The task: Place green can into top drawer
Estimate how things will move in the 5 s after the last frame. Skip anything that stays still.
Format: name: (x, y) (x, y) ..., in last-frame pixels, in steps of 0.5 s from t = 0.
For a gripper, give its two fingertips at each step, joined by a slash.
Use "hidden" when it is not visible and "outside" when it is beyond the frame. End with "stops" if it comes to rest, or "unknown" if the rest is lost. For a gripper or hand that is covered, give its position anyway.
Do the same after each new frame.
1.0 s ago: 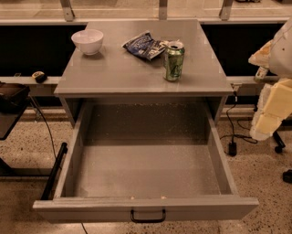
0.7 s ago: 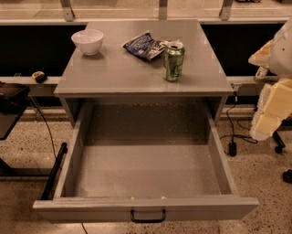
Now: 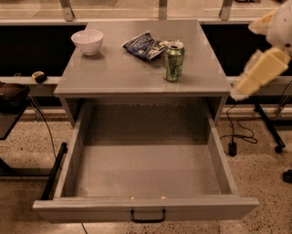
green can: (174, 61) (174, 61) (174, 61) (174, 61) (173, 61) (172, 62) (172, 62) (171, 60) (167, 59) (161, 95) (158, 131)
robot gripper with yellow fingers: (235, 97)/(249, 27) (201, 60)/(228, 7) (171, 44)/(202, 4) (160, 50)/(189, 17) (156, 53)/(181, 26) (157, 54)/(176, 33) (158, 55)/(170, 39) (157, 54)/(168, 34) (151, 54)/(161, 32) (150, 89)/(157, 70) (151, 126)/(156, 106)

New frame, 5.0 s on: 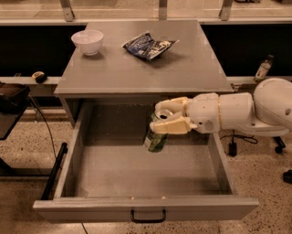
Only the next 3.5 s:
green can: (158, 131) (157, 132) (157, 144) (157, 161) (156, 167) (155, 167) stops
robot gripper with yellow fingers: (151, 126)/(156, 106) (148, 130)/(154, 109) (147, 143)/(152, 121) (147, 162)/(150, 140) (147, 169)/(149, 146) (146, 170)/(149, 146) (159, 180)/(161, 130) (172, 189)/(172, 115)

